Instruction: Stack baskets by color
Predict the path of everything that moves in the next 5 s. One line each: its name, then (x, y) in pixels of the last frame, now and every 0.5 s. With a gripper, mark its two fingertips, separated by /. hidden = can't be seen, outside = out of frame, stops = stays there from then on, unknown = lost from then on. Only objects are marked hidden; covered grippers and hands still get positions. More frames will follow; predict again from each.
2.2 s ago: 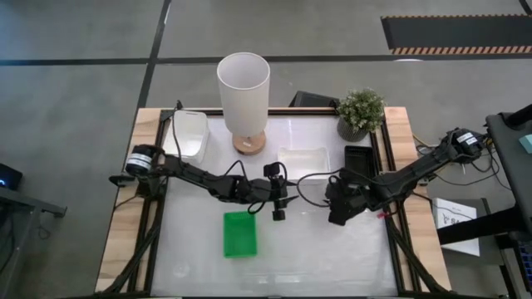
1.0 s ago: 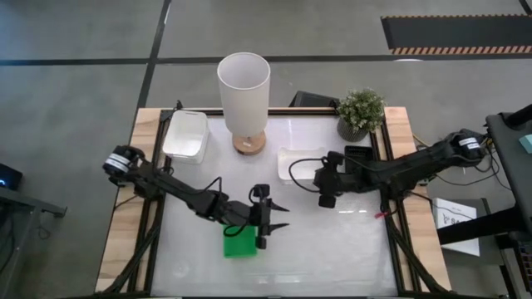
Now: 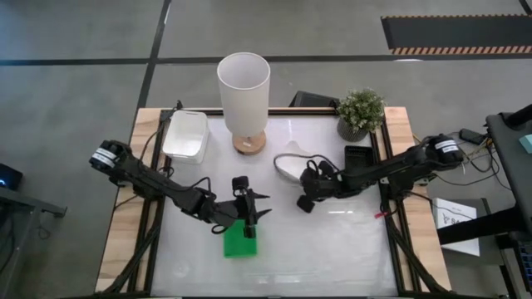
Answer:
white plastic basket: (302, 167) (297, 167) (296, 168) (296, 168) (296, 168) (296, 168) (296, 167) (294, 163) (293, 161) (293, 160) (282, 165)
robot's left gripper: (269, 197)/(271, 208) (270, 196)/(272, 207) (272, 196)/(275, 206) (299, 194)/(303, 204) (314, 188)/(318, 197) (314, 186)/(315, 189) (314, 189)/(315, 190) (310, 181)/(314, 191) (313, 173)/(317, 184) (309, 170)/(313, 180) (308, 175)/(309, 178)
robot's right gripper: (300, 184)/(300, 184) (281, 185)/(284, 181) (295, 192)/(298, 183) (313, 205)/(312, 195) (326, 214)/(324, 203) stops

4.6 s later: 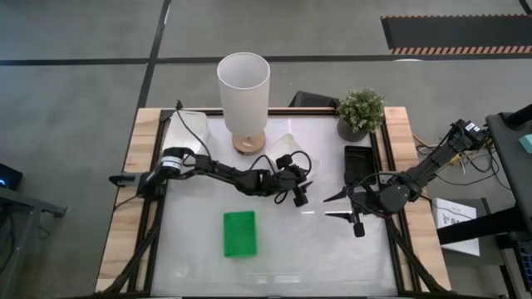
white plastic basket: (293, 160) (279, 166) (266, 172) (242, 166) (200, 144) (181, 136) (179, 137) (179, 137) (182, 137) stops
robot's left gripper: (309, 171)/(313, 180) (308, 177)/(309, 178) (303, 194)/(303, 194) (236, 197)/(236, 197) (203, 170)/(203, 170) (193, 151)/(193, 151) (196, 153)/(196, 153) (195, 151)/(198, 155) (196, 150)/(201, 156) (199, 146)/(204, 152) (203, 156)/(208, 162)

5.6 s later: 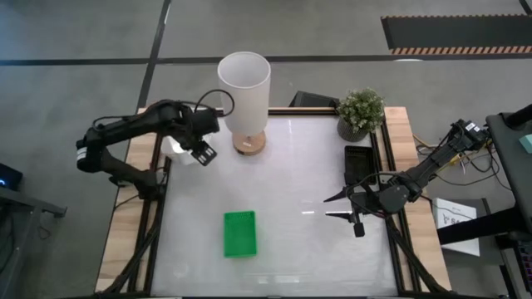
white plastic basket: (185, 137) (185, 137) (186, 137) (184, 132) (192, 127) (179, 126) (178, 125) (180, 126) stops
robot's left gripper: (196, 144)/(201, 150) (192, 148)/(197, 153) (192, 152)/(193, 153) (189, 153)/(189, 153) (180, 150)/(180, 150) (171, 150)/(171, 150) (169, 149)/(169, 149) (170, 149)/(170, 149) (171, 143)/(170, 148) (175, 136)/(174, 143) (176, 145)/(177, 152)

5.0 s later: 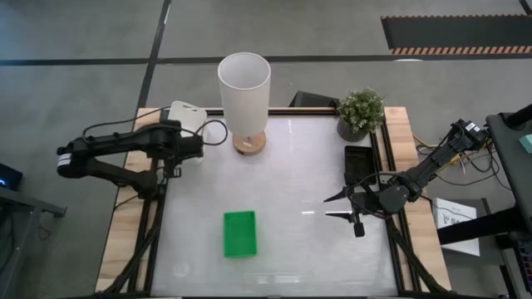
robot's left gripper: (176, 145)/(177, 152) (178, 147)/(178, 154) (180, 148)/(179, 153) (179, 148)/(179, 148) stops

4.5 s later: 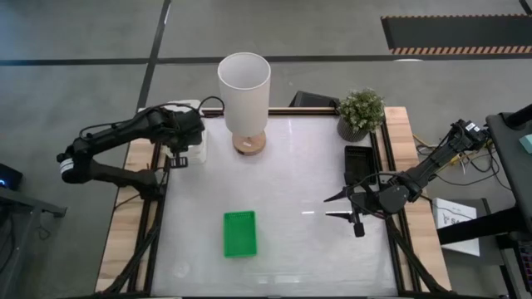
robot's left gripper: (185, 144)/(185, 144) (182, 146)/(182, 146) (183, 145)/(183, 146) (182, 140)/(183, 145) (183, 145)/(183, 145) (187, 144)/(188, 144) (189, 144)/(189, 147) (186, 138)/(188, 146) (217, 152)/(219, 157) (236, 181)/(238, 187) (238, 203)/(238, 209)
robot's right gripper: (326, 214)/(324, 203) (326, 214)/(324, 203) (326, 214)/(324, 203) (326, 214)/(324, 203) (326, 214)/(324, 203) (326, 214)/(324, 203) (326, 214)/(324, 203) (326, 216)/(324, 205) (322, 220)/(320, 209) (311, 212)/(313, 202) (315, 212)/(317, 203)

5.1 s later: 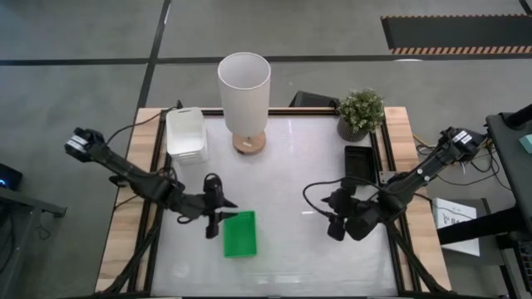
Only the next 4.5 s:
robot's left gripper: (237, 207)/(238, 213) (242, 216)/(240, 223) (225, 183)/(225, 185) (210, 182)/(210, 182) (213, 184)/(213, 184) stops
robot's right gripper: (317, 212)/(320, 203) (306, 209)/(306, 198) (317, 183)/(318, 173) (333, 178)/(334, 168) stops

